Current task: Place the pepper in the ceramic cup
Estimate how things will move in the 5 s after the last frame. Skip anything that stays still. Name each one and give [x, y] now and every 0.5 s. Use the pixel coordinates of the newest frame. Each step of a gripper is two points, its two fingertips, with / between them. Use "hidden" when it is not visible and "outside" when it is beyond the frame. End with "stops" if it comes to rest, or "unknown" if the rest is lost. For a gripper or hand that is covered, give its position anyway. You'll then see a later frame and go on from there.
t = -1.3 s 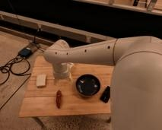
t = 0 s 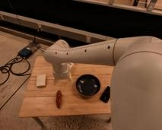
dark red pepper: [59, 99] [59, 99] [59, 99] [59, 99] [59, 99] [59, 99] [59, 99] [59, 99] [58, 97] [58, 87] [57, 77]
robot's right gripper: [57, 86]/[72, 84] [57, 86]/[72, 84] [57, 86]/[72, 84] [57, 87]/[72, 83] [58, 89]/[72, 86] [57, 93]/[71, 92] [55, 96]/[68, 96] [53, 98]/[65, 97] [58, 96]/[60, 96] [59, 86]/[60, 86] [57, 76]/[58, 76]

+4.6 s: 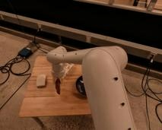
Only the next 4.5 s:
dark red pepper: [58, 85] [56, 75] [54, 66] [53, 59] [54, 56] [55, 54] [54, 52] [54, 51] [54, 50] [55, 52]
robot's right gripper: [59, 85]/[60, 85] [57, 75]/[58, 75] [54, 64]/[55, 64] [53, 57]/[54, 57] [54, 54]/[55, 53] [55, 52]/[56, 52] [52, 50]/[53, 50] [54, 49]/[55, 49] [55, 48]/[55, 48] [51, 49]/[58, 48]

